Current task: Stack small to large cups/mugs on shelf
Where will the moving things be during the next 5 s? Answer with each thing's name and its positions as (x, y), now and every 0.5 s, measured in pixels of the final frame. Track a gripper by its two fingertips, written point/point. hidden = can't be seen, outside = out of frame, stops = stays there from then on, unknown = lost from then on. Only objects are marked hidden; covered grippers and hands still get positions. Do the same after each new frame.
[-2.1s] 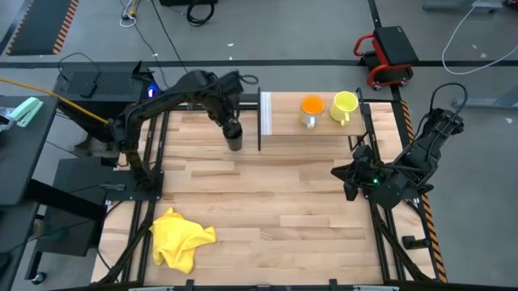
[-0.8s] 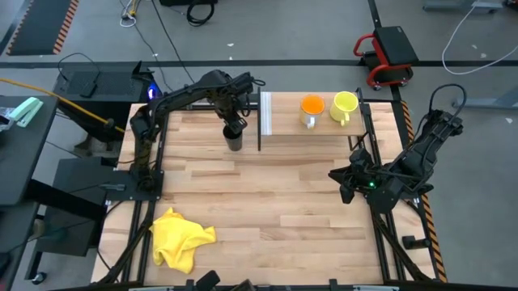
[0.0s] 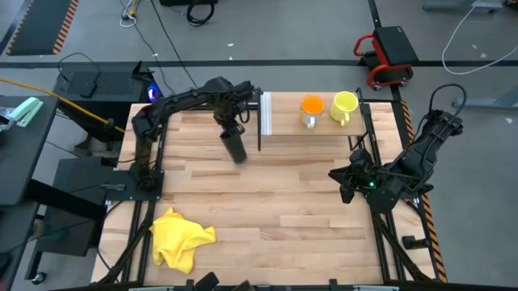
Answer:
dark grey tumbler: (233, 147) (235, 170) (226, 183) (228, 192) (232, 200) (241, 191) (249, 182) (252, 179) (253, 183) (257, 192) (256, 196)
robot's left gripper: (226, 128)/(228, 131) (224, 134)/(226, 137) (211, 146)/(213, 149) (191, 175)/(194, 178) (205, 189)/(207, 191) (218, 191)/(220, 193) (221, 180)/(223, 181) (235, 168)/(236, 168) (241, 171)/(242, 171) (247, 177)/(248, 177) (247, 179)/(247, 180)
robot's right gripper: (329, 175)/(331, 172) (324, 171)/(327, 169) (298, 197)/(300, 195) (274, 193)/(274, 193) (262, 197)/(262, 197) (258, 201)/(258, 201) (260, 193)/(260, 193) (266, 182)/(266, 182) (266, 184)/(266, 184) (276, 189)/(276, 189) (276, 208)/(276, 208)

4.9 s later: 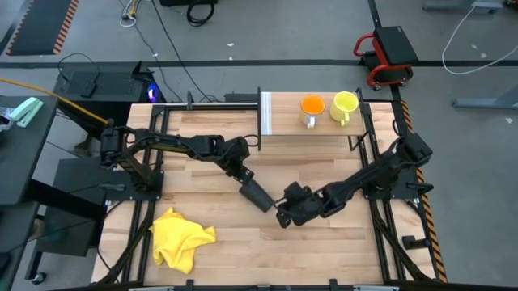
dark grey tumbler: (257, 196) (253, 200) (248, 206) (250, 208) (257, 206) (265, 207) (269, 203) (276, 193) (282, 187) (283, 191) (284, 192)
robot's left gripper: (247, 179)/(247, 179) (238, 180)/(238, 181) (238, 188)/(238, 189) (241, 191)/(241, 191) (243, 196)/(243, 197) (249, 200)/(250, 200) (253, 200)/(253, 201) (250, 189)/(251, 189) (261, 175)/(261, 176) (261, 171)/(261, 171) (257, 185)/(257, 185)
robot's right gripper: (280, 206)/(280, 206) (270, 204)/(270, 204) (269, 205)/(269, 205) (266, 226)/(266, 226) (259, 219)/(259, 219) (261, 218)/(261, 218) (266, 215)/(266, 215) (286, 209)/(286, 209) (295, 194)/(295, 194) stops

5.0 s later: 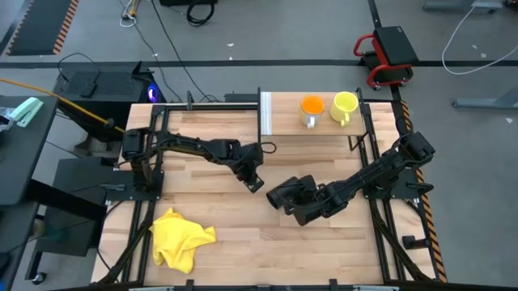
dark grey tumbler: (284, 192) (282, 186) (282, 180) (283, 176) (284, 173) (284, 173) (283, 173) (282, 173) (279, 172) (279, 174) (276, 176)
robot's left gripper: (257, 185)/(257, 185) (266, 192)/(266, 192) (270, 190)/(271, 191) (271, 185)/(272, 186) (271, 180)/(272, 181) (271, 180)/(272, 181) (271, 179)/(272, 180) (270, 178)/(272, 179) (270, 182)/(272, 183) (276, 184)/(276, 184) (272, 181)/(273, 182)
robot's right gripper: (292, 196)/(292, 196) (290, 197)/(290, 197) (289, 197)/(289, 197) (289, 197)/(289, 197) (301, 190)/(301, 190) (311, 179)/(311, 179) (308, 166)/(308, 166) (301, 168)/(301, 168) (297, 170)/(297, 170) (297, 171)/(297, 171) (293, 176)/(293, 176)

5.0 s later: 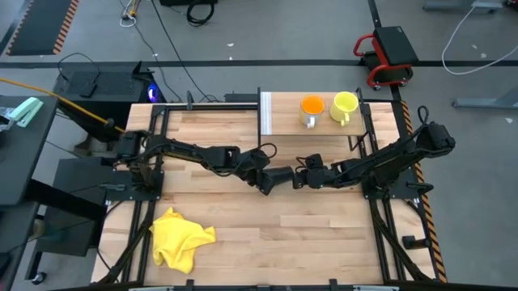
dark grey tumbler: (276, 176) (271, 179) (267, 169) (262, 174) (242, 173) (219, 171) (212, 174) (215, 178) stops
robot's left gripper: (272, 181)/(273, 182) (266, 181)/(267, 181) (264, 175)/(264, 175) (259, 180)/(259, 180) (243, 179)/(243, 179) (217, 179)/(217, 180) (212, 183)/(212, 184) (217, 185)/(217, 186) (225, 178)/(227, 183) (218, 161)/(220, 165) (202, 132)/(204, 135)
robot's right gripper: (293, 176)/(293, 176) (286, 183)/(286, 183) (284, 183)/(284, 183) (283, 175)/(283, 175) (274, 181)/(274, 181) (268, 183)/(268, 183) (268, 184)/(268, 184) (268, 184)/(268, 184) (268, 184)/(268, 184) (268, 189)/(268, 188) (268, 190)/(269, 190)

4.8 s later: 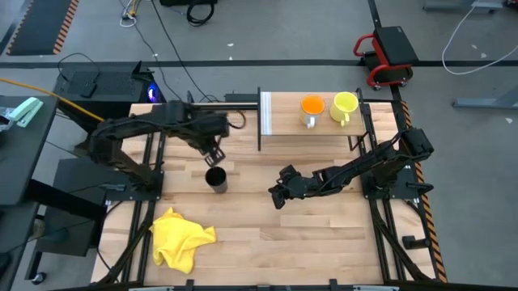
dark grey tumbler: (216, 179) (216, 179) (216, 179) (216, 179) (216, 179) (222, 183) (228, 187) (243, 192) (254, 196) (256, 196) (264, 196)
robot's left gripper: (209, 144)/(211, 147) (194, 123)/(196, 125) (188, 129)/(188, 129) (191, 147)/(191, 148) (203, 168)/(204, 168) (213, 174)/(213, 174) (220, 182)/(220, 182) (235, 187)/(235, 187) (248, 187)/(249, 187) (241, 205)/(241, 206) (248, 195)/(249, 195)
robot's right gripper: (268, 190)/(269, 190) (268, 192)/(268, 191) (273, 184)/(273, 184) (276, 182)/(276, 182) (279, 187)/(279, 187) (279, 186)/(279, 186) (278, 184)/(279, 184) (278, 184)/(278, 184) (279, 186)/(279, 186) (285, 201)/(285, 201) (283, 192)/(283, 192)

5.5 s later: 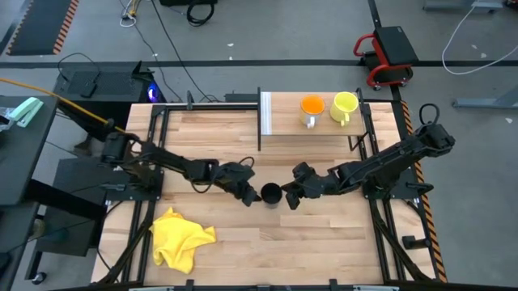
dark grey tumbler: (271, 196) (278, 197) (281, 198) (280, 198) (278, 198) (278, 197) (278, 196) (279, 196) (279, 199) (281, 176) (282, 154)
robot's right gripper: (281, 189)/(281, 189) (292, 186)/(292, 186) (297, 181)/(297, 180) (304, 181)/(305, 181) (297, 187)/(301, 182) (291, 188)/(295, 184) (286, 192)/(290, 188) (284, 193)/(287, 189) (285, 188)/(285, 188) (285, 175)/(285, 174) (290, 143)/(290, 143)

